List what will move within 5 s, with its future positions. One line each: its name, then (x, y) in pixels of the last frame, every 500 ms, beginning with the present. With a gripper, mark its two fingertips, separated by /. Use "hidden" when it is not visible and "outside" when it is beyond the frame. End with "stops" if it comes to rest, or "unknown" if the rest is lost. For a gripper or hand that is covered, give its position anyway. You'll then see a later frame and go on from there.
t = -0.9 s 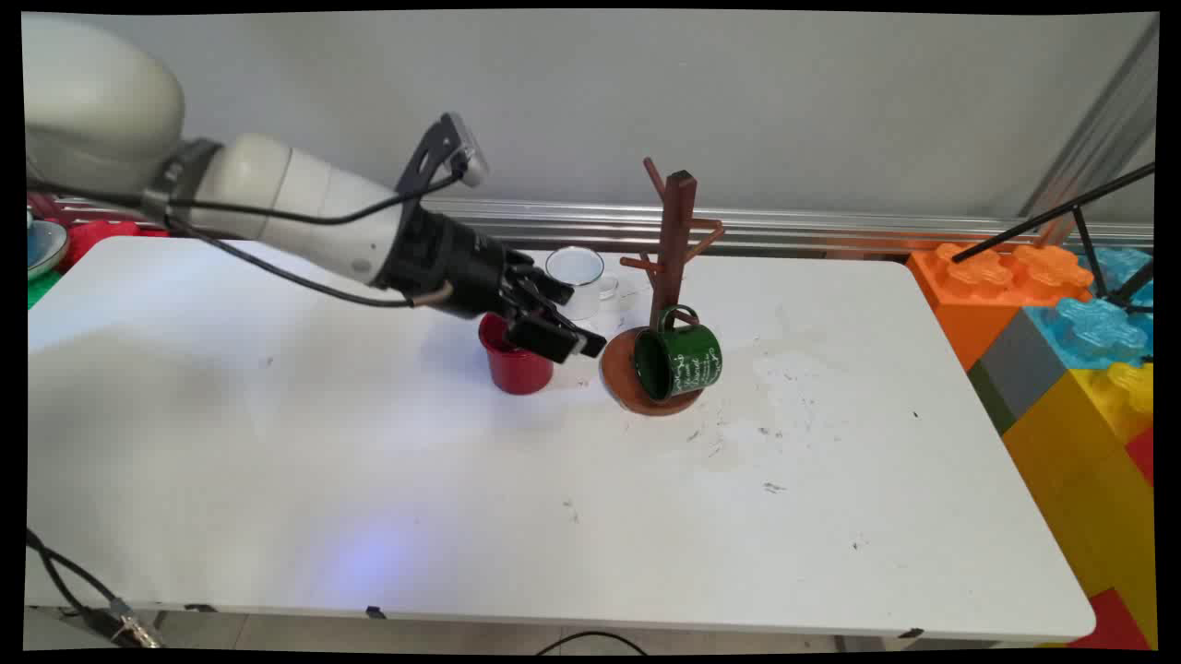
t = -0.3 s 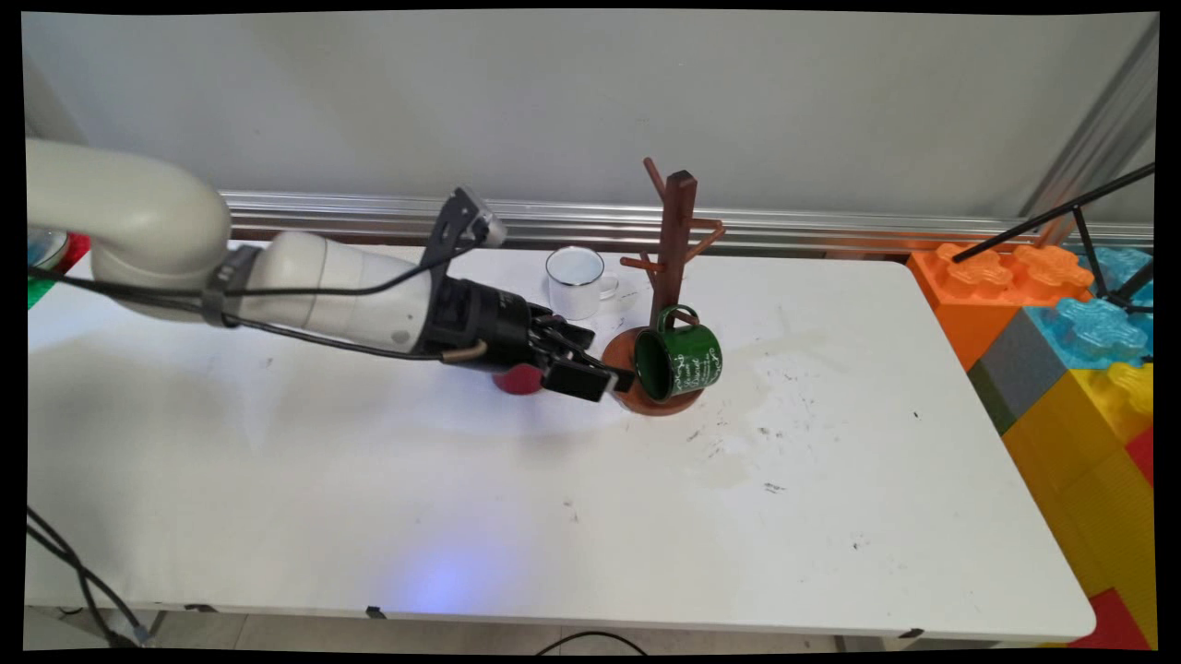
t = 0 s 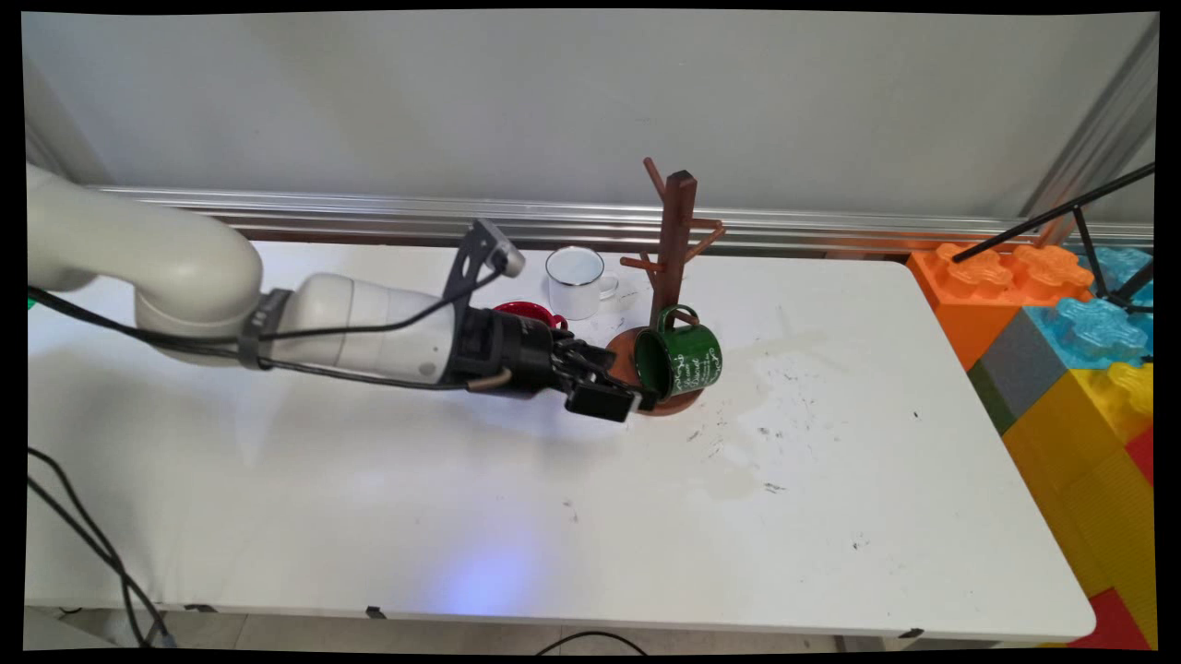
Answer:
green patterned mug: (679, 360) (679, 360) (679, 360) (679, 360) (681, 358) (683, 353) (681, 358) (688, 365) (681, 373) (648, 374) (593, 367)
black two-finger gripper: (653, 400)/(616, 360) (680, 409)/(642, 373) (701, 408)/(661, 373) (715, 404)/(673, 371) (709, 389)/(690, 376) (707, 381)/(697, 373) (703, 384)/(696, 376) (706, 394)/(699, 387) (699, 406)/(692, 397) (663, 413)/(659, 403) (600, 408)/(599, 398)

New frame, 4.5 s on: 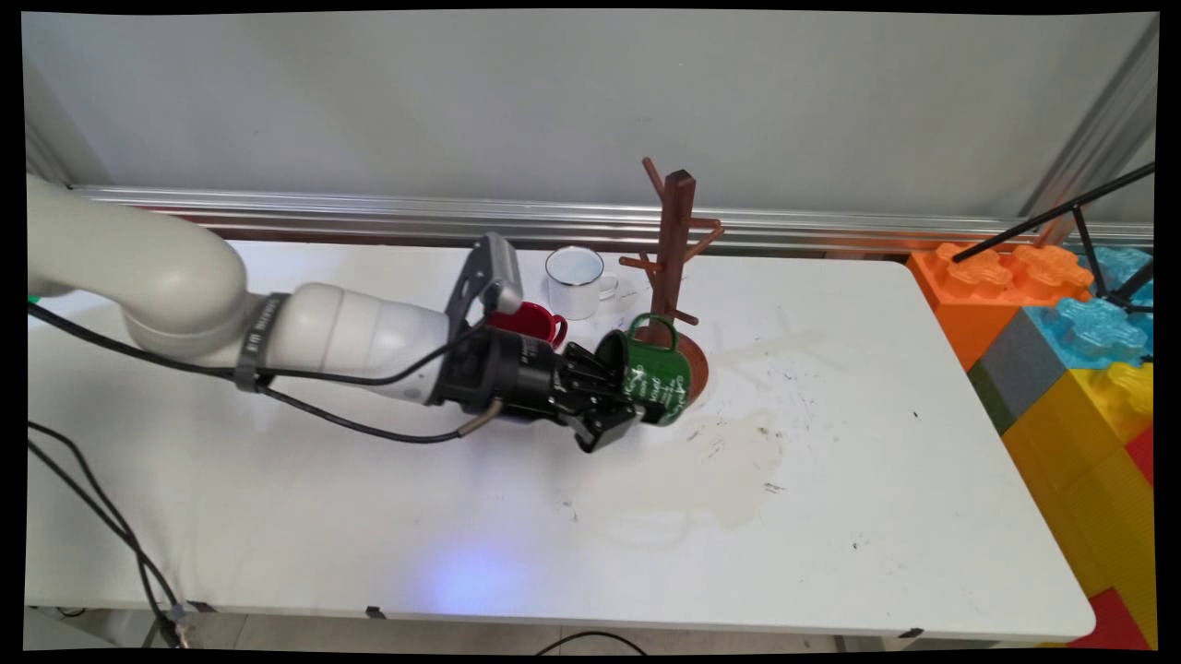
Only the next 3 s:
green patterned mug: (646, 374) (589, 367) (532, 359) (517, 374) (510, 393) (502, 412) (507, 423)
black two-finger gripper: (661, 413)/(657, 404) (596, 407)/(595, 398) (531, 401)/(532, 392) (512, 414)/(515, 405) (501, 431)/(505, 422) (490, 447)/(495, 438) (494, 458)/(499, 449)

